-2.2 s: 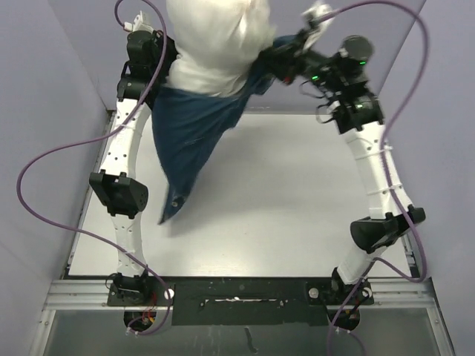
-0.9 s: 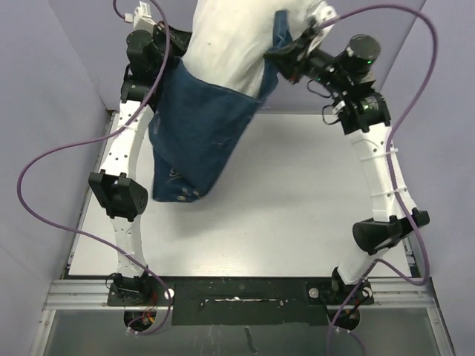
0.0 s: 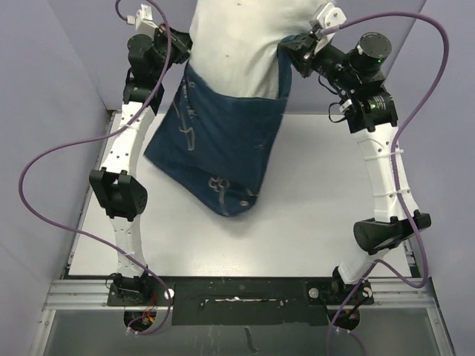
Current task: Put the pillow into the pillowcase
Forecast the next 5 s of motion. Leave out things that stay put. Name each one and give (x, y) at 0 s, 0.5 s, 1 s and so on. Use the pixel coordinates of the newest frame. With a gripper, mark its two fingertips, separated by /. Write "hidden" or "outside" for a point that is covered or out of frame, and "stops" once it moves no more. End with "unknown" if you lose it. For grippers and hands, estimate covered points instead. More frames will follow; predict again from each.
white pillow: (236, 70) (215, 75) (193, 80) (228, 70) (237, 78) (242, 79) (247, 81) (247, 80) (245, 78) (239, 72) (248, 62)
dark blue pillowcase: (221, 139) (225, 135) (229, 130) (239, 133) (233, 148) (236, 148) (239, 148) (236, 147) (230, 145) (216, 141) (226, 121)
robot's left gripper: (201, 36)/(201, 35) (217, 51)/(217, 51) (215, 43)/(216, 43) (213, 39)/(213, 38) (215, 34)/(216, 34) (213, 36)/(214, 36) (212, 33)/(213, 32) (210, 43)/(211, 43) (203, 33)/(203, 33) (207, 36)/(208, 36) (216, 42)/(217, 42)
robot's right gripper: (277, 43)/(279, 41) (207, 108)/(208, 106) (212, 93)/(213, 91) (255, 59)/(257, 57) (239, 80)/(240, 79) (229, 85)/(230, 83) (253, 48)/(254, 46) (282, 42)/(283, 41) (281, 50)/(282, 48) (237, 79)/(238, 77) (230, 81)/(231, 78)

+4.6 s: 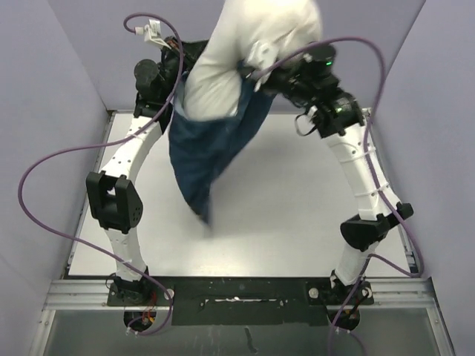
white pillow: (237, 70) (252, 59) (256, 89) (262, 90) (267, 90) (229, 98) (248, 89) (257, 93) (258, 111) (269, 135) (275, 149)
dark blue pillowcase: (212, 139) (231, 115) (243, 141) (242, 146) (241, 151) (245, 161) (230, 129) (222, 135) (212, 150) (224, 166) (232, 175)
robot's left gripper: (210, 40)/(211, 40) (223, 42)/(223, 42) (226, 44)/(227, 44) (237, 59)/(238, 59) (238, 63)/(239, 63) (208, 95)/(208, 95) (208, 47)/(209, 47) (234, 16)/(235, 16) (236, 71)/(237, 72) (268, 101)/(269, 101) (261, 101)/(261, 101)
robot's right gripper: (240, 65)/(241, 63) (269, 34)/(270, 32) (248, 71)/(249, 69) (277, 60)/(278, 58) (292, 63)/(293, 61) (297, 86)/(298, 84) (274, 134)/(275, 132) (271, 137)/(272, 135) (261, 159)/(262, 158) (308, 161)/(309, 161) (312, 163)/(313, 163)

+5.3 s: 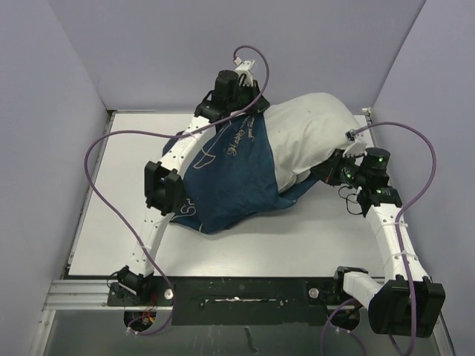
white pillow: (276, 152) (275, 136) (244, 92) (271, 73) (270, 70) (262, 60) (243, 70) (223, 80) (230, 75) (255, 73) (281, 86)
dark blue pillowcase: (232, 174) (242, 168) (255, 148) (252, 137) (251, 139) (237, 121) (244, 119) (252, 116) (260, 115) (252, 110) (252, 87)
robot's left gripper: (269, 104)/(269, 104) (271, 107)/(272, 107) (234, 75)/(234, 75) (221, 53)/(222, 53) (226, 56)/(227, 56) (230, 49)/(230, 49) (225, 44)/(226, 44) (224, 49)/(225, 49) (229, 33)/(229, 33) (228, 44)/(228, 44) (221, 19)/(221, 19)
robot's right gripper: (311, 169)/(313, 169) (315, 140)/(316, 140) (249, 106)/(249, 104) (221, 109)/(221, 107) (219, 106)/(220, 104) (246, 89)/(247, 87) (308, 38)/(309, 36) (279, 77)/(280, 75) (278, 48)/(279, 45) (279, 51)/(280, 49) (337, 46)/(339, 45)

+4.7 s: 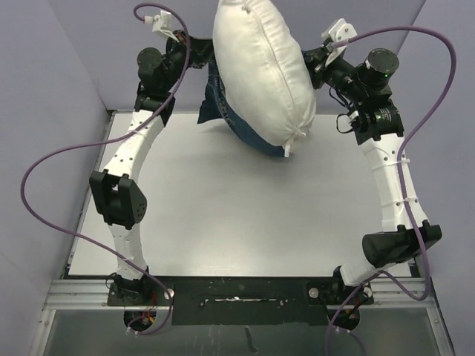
white pillow: (261, 78) (293, 90) (298, 74) (264, 63) (222, 67) (241, 97) (286, 145) (296, 168) stops
dark blue pillowcase: (245, 108) (256, 74) (280, 111) (249, 137) (209, 119) (204, 145) (240, 168) (248, 165) stops
robot's left gripper: (217, 39)/(217, 39) (251, 33)/(252, 33) (237, 55)/(238, 55) (213, 49)/(214, 49) (211, 50)/(212, 49) (223, 54)/(224, 54) (277, 96)/(279, 96) (248, 95)/(266, 95) (191, 160)/(204, 158) (193, 214)/(204, 207) (200, 204)/(209, 198)
robot's right gripper: (295, 55)/(296, 54) (287, 62)/(288, 61) (322, 49)/(324, 48) (334, 28)/(335, 27) (263, 77)/(264, 76) (259, 135)/(260, 134) (319, 167)/(323, 169) (342, 150)/(369, 145) (268, 172)/(265, 145) (222, 184)/(211, 158) (210, 180)/(203, 153)

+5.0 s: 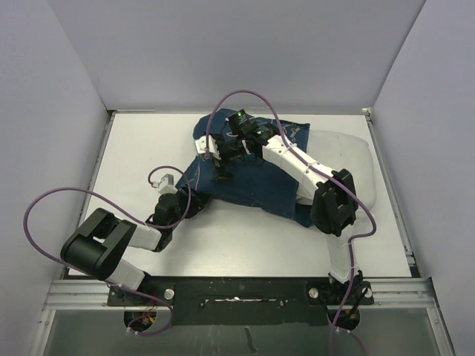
white pillow: (297, 169) (298, 167) (298, 165) (299, 162) (300, 160) (305, 161) stops
dark blue pillowcase: (249, 165) (251, 162) (252, 159) (255, 156) (257, 153) (261, 156) (263, 156) (263, 153) stops
robot's left gripper: (200, 201)/(209, 195) (202, 197)/(209, 193) (203, 186)/(209, 183) (207, 173)/(207, 173) (207, 174)/(207, 174) (213, 176)/(213, 176) (217, 178)/(217, 178) (220, 175)/(220, 175) (236, 171)/(237, 171) (198, 181)/(208, 172) (203, 179)/(210, 171)
robot's right gripper: (211, 180)/(203, 153) (211, 180)/(203, 153) (212, 184)/(204, 158) (212, 178)/(205, 154) (207, 161)/(207, 160) (225, 158)/(224, 134) (216, 157)/(216, 131) (216, 159)/(217, 141) (218, 155)/(223, 133) (233, 139)/(233, 112) (215, 159)/(213, 134)

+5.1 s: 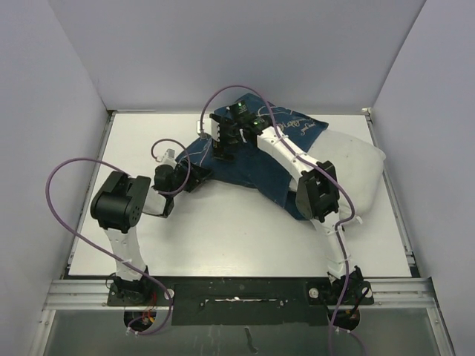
white pillow: (308, 159) (310, 157) (312, 157) (313, 156) (315, 157) (315, 157) (315, 157) (296, 152) (277, 148) (261, 164) (260, 165)
dark blue pillowcase: (261, 151) (265, 147) (270, 145) (275, 142) (276, 144) (275, 142) (273, 141) (259, 145) (242, 152) (212, 180) (212, 182)
robot's left gripper: (204, 177)/(211, 171) (211, 163)/(215, 160) (219, 155)/(219, 155) (234, 154)/(235, 153) (221, 161)/(229, 155) (268, 166)/(285, 177) (286, 169)/(304, 180) (289, 183)/(290, 184) (301, 165)/(302, 165) (268, 185)/(271, 185) (230, 152)/(242, 153)
robot's right gripper: (216, 157)/(216, 132) (218, 153)/(220, 128) (223, 139)/(227, 122) (228, 140)/(234, 118) (287, 114)/(297, 86) (326, 168)/(341, 152) (321, 165)/(339, 150) (326, 161)/(327, 160) (289, 130)/(290, 130) (270, 158)/(280, 152) (312, 135)/(327, 128)

